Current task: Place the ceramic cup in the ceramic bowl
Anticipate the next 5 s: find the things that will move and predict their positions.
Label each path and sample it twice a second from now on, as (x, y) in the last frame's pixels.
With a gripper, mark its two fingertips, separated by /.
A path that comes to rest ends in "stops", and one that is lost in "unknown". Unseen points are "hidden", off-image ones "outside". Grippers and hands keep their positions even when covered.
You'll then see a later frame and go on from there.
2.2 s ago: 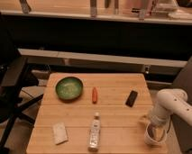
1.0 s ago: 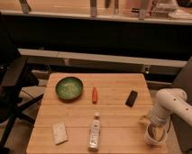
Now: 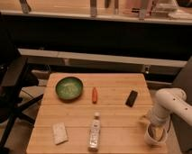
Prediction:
white ceramic cup: (156, 134) (156, 134) (156, 134) (157, 134) (156, 131) (156, 129) (156, 125) (156, 121) (154, 118) (152, 112) (150, 105)
robot's right gripper: (155, 141)/(141, 121) (155, 141)/(141, 121) (154, 140)/(141, 122) (152, 139)/(142, 123) (148, 132)/(145, 129) (148, 128)/(147, 127) (148, 124)/(147, 123) (148, 120)/(147, 119) (146, 117)/(145, 116) (144, 113)/(143, 112) (142, 106)/(141, 105)

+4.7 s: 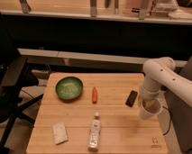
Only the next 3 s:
white ceramic cup: (151, 109) (149, 103) (147, 97) (140, 93) (133, 89) (125, 87) (117, 85)
robot's right gripper: (142, 108)/(141, 107) (141, 104)/(140, 103) (139, 97)/(138, 96) (132, 93)/(131, 92) (124, 91)/(123, 90) (117, 89)/(116, 88) (110, 88)/(109, 87)

